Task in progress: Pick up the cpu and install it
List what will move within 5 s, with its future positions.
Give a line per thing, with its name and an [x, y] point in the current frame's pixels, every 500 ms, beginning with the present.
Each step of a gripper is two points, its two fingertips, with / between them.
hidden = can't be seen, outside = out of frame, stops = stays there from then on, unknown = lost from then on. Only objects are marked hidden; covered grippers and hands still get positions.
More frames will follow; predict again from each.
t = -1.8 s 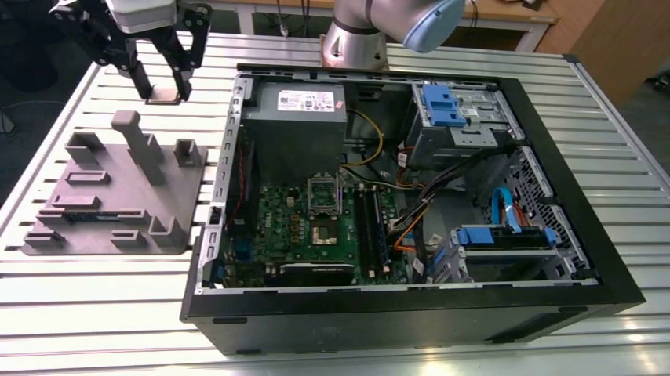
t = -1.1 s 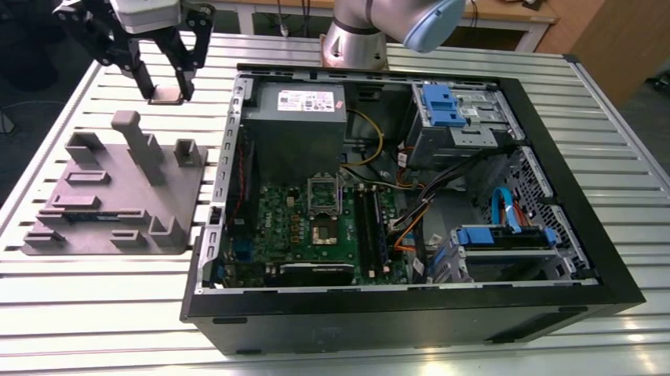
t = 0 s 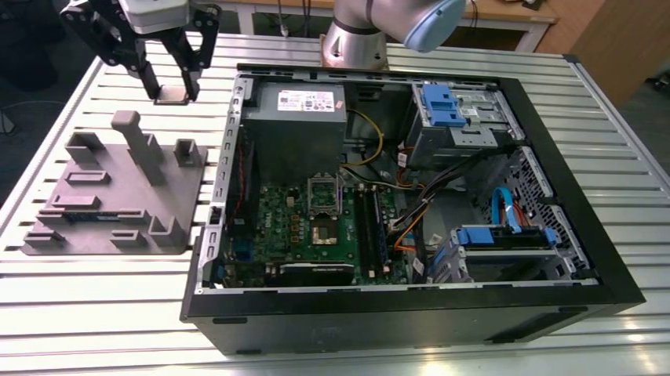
square silver CPU chip: [172, 95] [173, 95] [175, 95] [178, 95] [181, 95] [183, 95] [185, 95] [186, 95] stops
gripper: [193, 103]/[160, 104] [195, 103]/[162, 104] [198, 103]/[164, 104] [200, 103]/[166, 104] [202, 103]/[169, 104] [205, 104]/[171, 104] [206, 103]/[173, 104] [207, 103]/[174, 104] stops

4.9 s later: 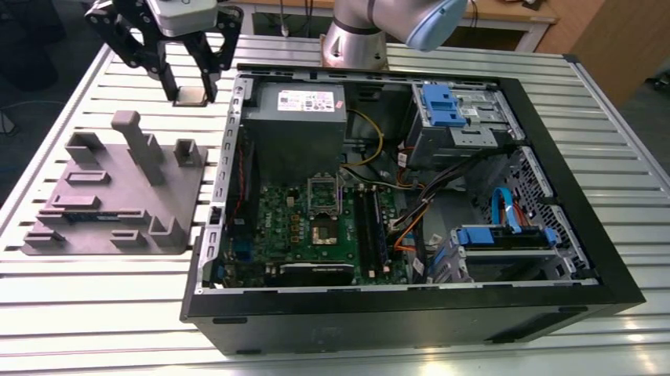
square silver CPU chip: [191, 96] [192, 96] [194, 96] [197, 97] [199, 97] [202, 97] [204, 97] [206, 97] [209, 97] [212, 97] [216, 97]
gripper: [212, 105]/[178, 105] [212, 105]/[179, 105] [215, 105]/[182, 105] [218, 105]/[185, 105] [221, 105]/[188, 105] [223, 105]/[190, 105] [224, 105]/[190, 105] [226, 105]/[193, 105] [229, 105]/[196, 105] [233, 105]/[200, 105] [237, 105]/[204, 105]

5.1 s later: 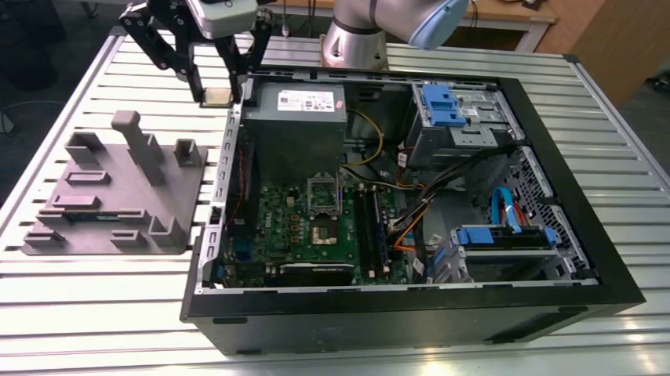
square silver CPU chip: [217, 97] [219, 97] [220, 97] [221, 97] [222, 97] [223, 97] [224, 97] [225, 97] stops

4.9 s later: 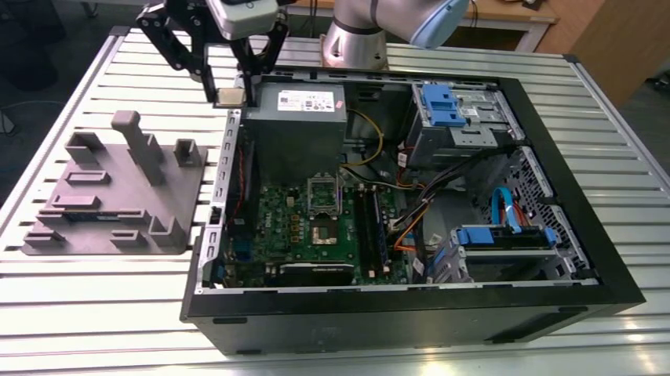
square silver CPU chip: [230, 97] [232, 97] [234, 97] [237, 97] [242, 98] [248, 98] [250, 98] [253, 98] [255, 98] stops
gripper: [250, 105]/[217, 105] [251, 105]/[218, 105] [252, 105]/[219, 105] [256, 105]/[223, 105] [262, 105]/[229, 105] [268, 105]/[235, 105] [270, 105]/[237, 105] [271, 105]/[239, 105] [274, 105]/[241, 105] [276, 105]/[244, 105] [279, 105]/[246, 105]

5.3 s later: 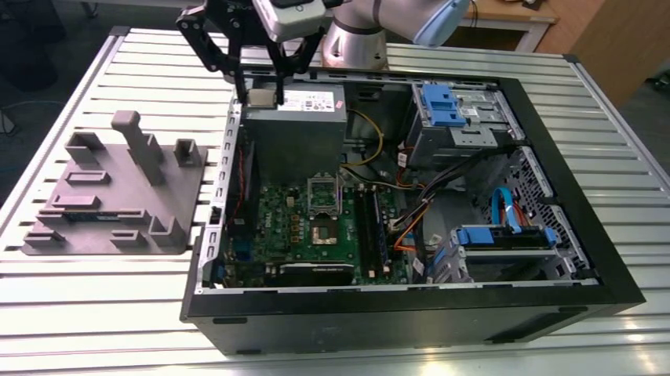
square silver CPU chip: [262, 98] [264, 98] [266, 98] [270, 99] [274, 99] [280, 99] [289, 100] [298, 100] [308, 101] [317, 101] [326, 101]
gripper: [280, 105]/[248, 105] [283, 105]/[250, 105] [285, 105]/[253, 105] [288, 105]/[256, 105] [292, 105]/[259, 105] [297, 105]/[264, 105] [304, 105]/[272, 106] [317, 105]/[285, 106] [329, 105]/[297, 106] [340, 105]/[308, 106] [345, 105]/[313, 106]

